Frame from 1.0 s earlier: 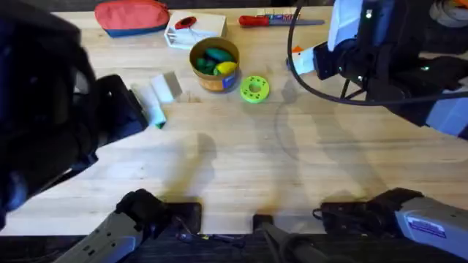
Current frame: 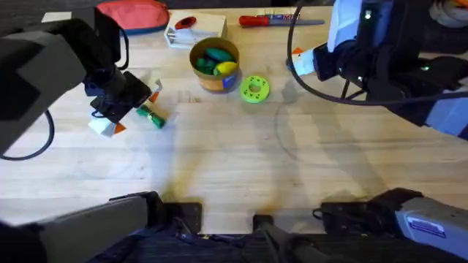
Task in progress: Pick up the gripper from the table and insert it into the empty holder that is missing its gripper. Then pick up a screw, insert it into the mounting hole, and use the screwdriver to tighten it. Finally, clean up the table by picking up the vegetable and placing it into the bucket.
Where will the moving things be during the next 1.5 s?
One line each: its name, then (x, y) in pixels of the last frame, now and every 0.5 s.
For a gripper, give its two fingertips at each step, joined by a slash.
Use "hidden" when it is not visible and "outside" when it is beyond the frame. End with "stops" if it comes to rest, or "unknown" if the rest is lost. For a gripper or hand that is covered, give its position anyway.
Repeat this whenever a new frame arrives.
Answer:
green toy vegetable bundle: (151, 117) (151, 117) (154, 122) (180, 54)
robot's left gripper: (129, 126)/(153, 100) (145, 125)/(159, 109) (157, 119)/(157, 119) (178, 9)/(178, 9)

